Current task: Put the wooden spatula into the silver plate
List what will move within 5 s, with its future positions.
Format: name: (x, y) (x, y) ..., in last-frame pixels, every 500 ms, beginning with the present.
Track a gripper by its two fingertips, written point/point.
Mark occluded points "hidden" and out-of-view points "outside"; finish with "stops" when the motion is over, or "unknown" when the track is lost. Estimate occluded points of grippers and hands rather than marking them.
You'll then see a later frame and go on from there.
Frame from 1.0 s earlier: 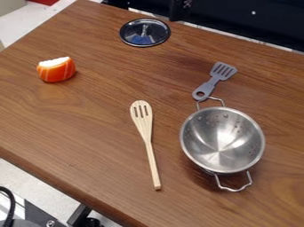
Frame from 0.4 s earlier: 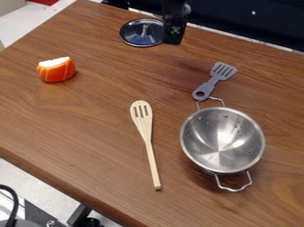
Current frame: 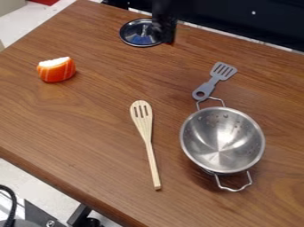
wooden slotted spatula: (147, 139) (147, 139) (147, 139) (147, 139) (147, 139) (147, 139) (147, 139) (147, 139) (146, 139) (141, 137) (137, 123)
black robot gripper: (162, 45)/(171, 29) (140, 56)/(168, 40) (120, 73)/(162, 59) (105, 99)/(150, 91) (103, 117)/(149, 112) (105, 132)/(150, 130) (107, 139)/(152, 138) (110, 143)/(155, 141) (112, 148)/(154, 148) (119, 148)/(149, 149) (130, 136)/(142, 137)

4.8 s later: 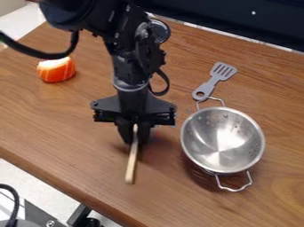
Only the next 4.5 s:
wooden slotted spatula: (136, 131) (138, 110) (151, 98) (179, 100) (208, 102) (211, 114) (215, 125) (215, 134) stops
black robot gripper: (129, 143)/(142, 144) (132, 127)/(143, 127) (144, 118)/(154, 118) (172, 120)/(183, 121) (199, 122)/(211, 123) (203, 131)/(220, 132) (207, 140)/(229, 141) (204, 139)/(246, 141) (200, 136)/(254, 138) (196, 121)/(249, 120)

